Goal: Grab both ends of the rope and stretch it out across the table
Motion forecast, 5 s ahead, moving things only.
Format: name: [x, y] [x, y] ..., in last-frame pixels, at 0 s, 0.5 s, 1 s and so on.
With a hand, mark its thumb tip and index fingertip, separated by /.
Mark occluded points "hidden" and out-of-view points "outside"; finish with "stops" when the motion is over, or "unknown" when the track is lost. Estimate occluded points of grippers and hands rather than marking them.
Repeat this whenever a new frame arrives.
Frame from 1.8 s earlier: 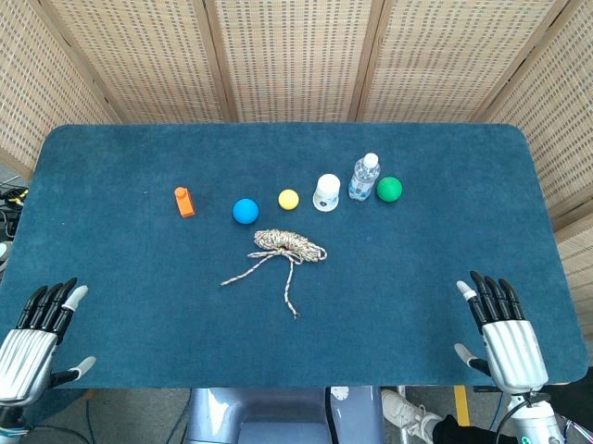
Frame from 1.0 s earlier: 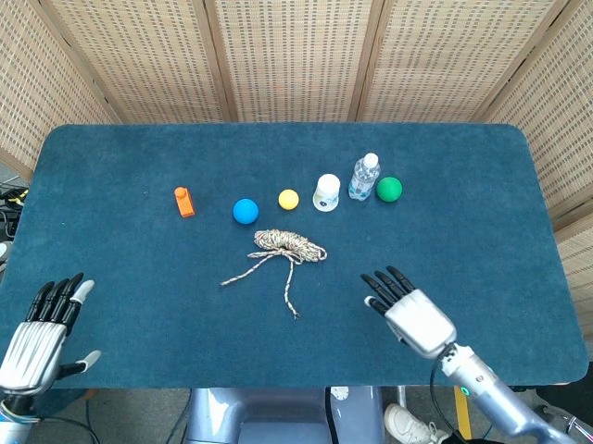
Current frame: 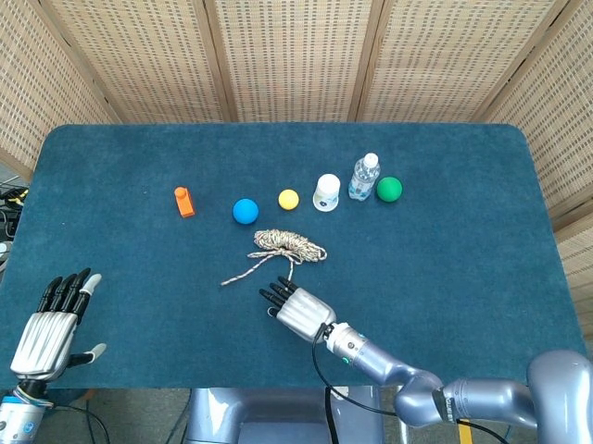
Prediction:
left robot hand: [104, 346]/[99, 276] [106, 346]/[103, 277] [107, 347]/[105, 277] [107, 347]/[105, 277] [107, 347]/[105, 277] [107, 347]/[105, 277] [108, 347]/[106, 277] [109, 344]/[107, 275] [119, 327]/[117, 259] [166, 302]/[172, 250] [202, 286]/[209, 253]
right robot hand: [282, 316]/[270, 312] [296, 307]/[286, 296] [314, 293]/[309, 280] [313, 305]/[308, 285] [307, 309]/[303, 288] [306, 308]/[303, 291] [308, 305]/[305, 293] [308, 301]/[305, 293] [313, 291]/[309, 283] [330, 283]/[325, 276] [337, 281]/[332, 273]

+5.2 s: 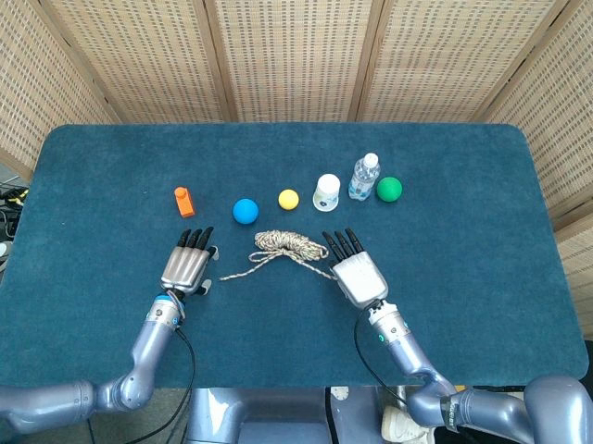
beige speckled rope bundle: [286, 250] [287, 251] [287, 251] [287, 251] [287, 251] [287, 251] [285, 255] [272, 263] [274, 263] [276, 265] [278, 270]
left robot hand: [209, 281]/[217, 254] [217, 283]/[224, 262] [225, 282]/[231, 265] [227, 280]/[232, 269] [228, 279]/[233, 272] [228, 279]/[232, 271] [217, 273]/[221, 267] [169, 258]/[173, 251] [134, 260]/[138, 251] [134, 272]/[133, 244] [114, 281]/[100, 219]
right robot hand: [337, 280]/[333, 272] [339, 280]/[335, 273] [339, 281]/[334, 274] [338, 282]/[334, 275] [338, 283]/[334, 275] [338, 283]/[334, 276] [344, 277]/[339, 270] [385, 263]/[379, 255] [435, 262]/[430, 250] [444, 276]/[439, 241] [447, 282]/[450, 223]

